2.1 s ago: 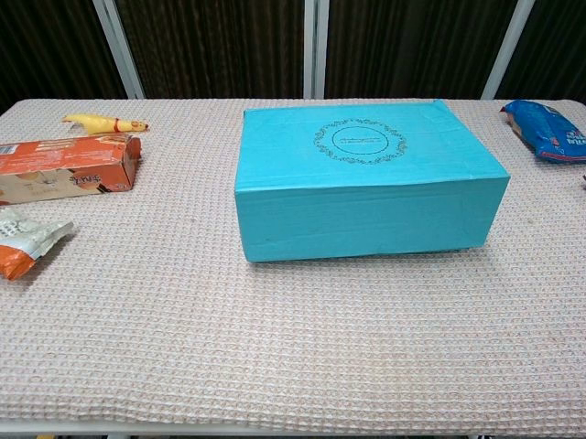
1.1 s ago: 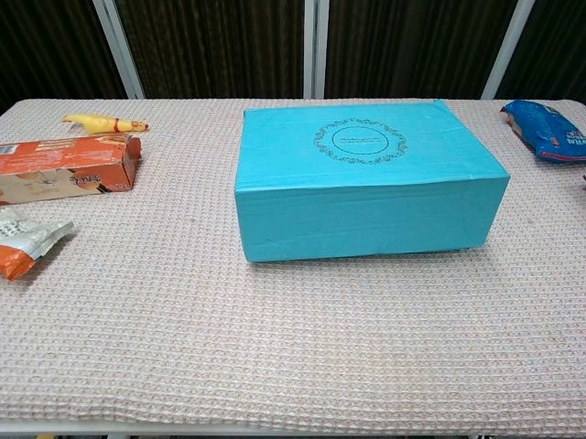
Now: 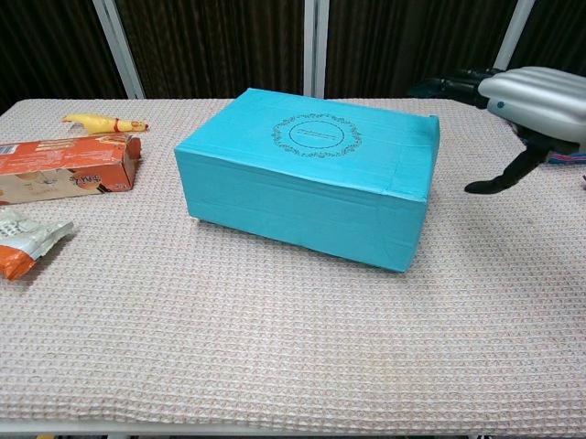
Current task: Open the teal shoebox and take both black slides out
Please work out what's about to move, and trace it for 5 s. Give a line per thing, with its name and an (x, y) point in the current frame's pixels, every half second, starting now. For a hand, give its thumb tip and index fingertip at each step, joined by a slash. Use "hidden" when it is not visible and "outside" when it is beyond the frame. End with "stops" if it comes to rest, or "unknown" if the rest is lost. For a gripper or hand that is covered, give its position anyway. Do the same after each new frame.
teal shoebox: (313, 176) (313, 176) (311, 175) (300, 168) (306, 150) (325, 151) (330, 155) (328, 165) (328, 165) (320, 165) (313, 165)
black slide sandal: hidden hidden hidden hidden (314, 172) (324, 168) (330, 165) (330, 162) (330, 162) (320, 169) (313, 172)
black slide sandal: hidden hidden hidden hidden (302, 153) (313, 151) (319, 151) (319, 151) (319, 151) (314, 154) (309, 155)
right robot hand: (465, 188)/(409, 91) (460, 173)/(404, 93) (428, 180)/(374, 116) (419, 165)/(379, 118) (435, 99)/(421, 70) (453, 29)/(454, 47) (454, 20)/(472, 20) (458, 55)/(494, 0) (406, 172)/(383, 115) (388, 189)/(364, 134) (371, 195)/(346, 137)

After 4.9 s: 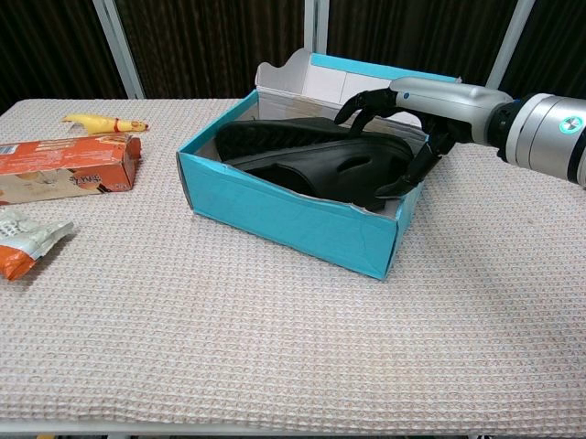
black slide sandal: (313, 171) (311, 174) (311, 174) (342, 89) (488, 105) (555, 179) (542, 202) stops
black slide sandal: (309, 155) (309, 155) (309, 155) (314, 160) (315, 161) (315, 161) (315, 161) (315, 161) (315, 161) (314, 165) (318, 143)
right robot hand: (375, 194)/(352, 135) (353, 198)/(322, 145) (336, 185)/(317, 139) (376, 104)/(362, 46) (471, 72)/(458, 9) outside (584, 174)/(568, 106) outside outside outside outside
left robot hand: outside outside outside outside outside outside outside (229, 136)/(285, 73) (251, 150)/(298, 95) (270, 166)/(302, 126) (277, 149)/(298, 111)

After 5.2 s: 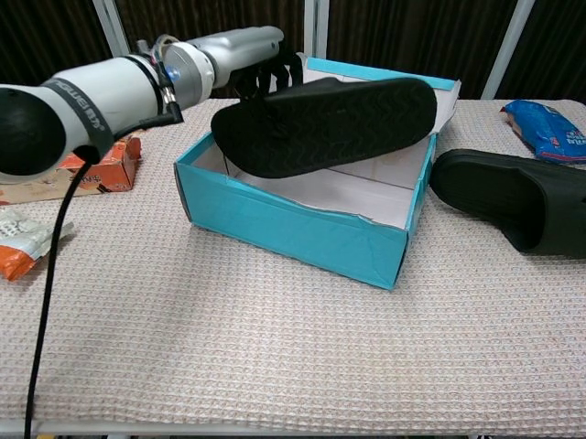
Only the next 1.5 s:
black slide sandal: (321, 126) (114, 23) (64, 146) (71, 184)
left robot hand: (279, 135)/(298, 93) (60, 32)/(87, 0) (21, 150)/(41, 103) outside

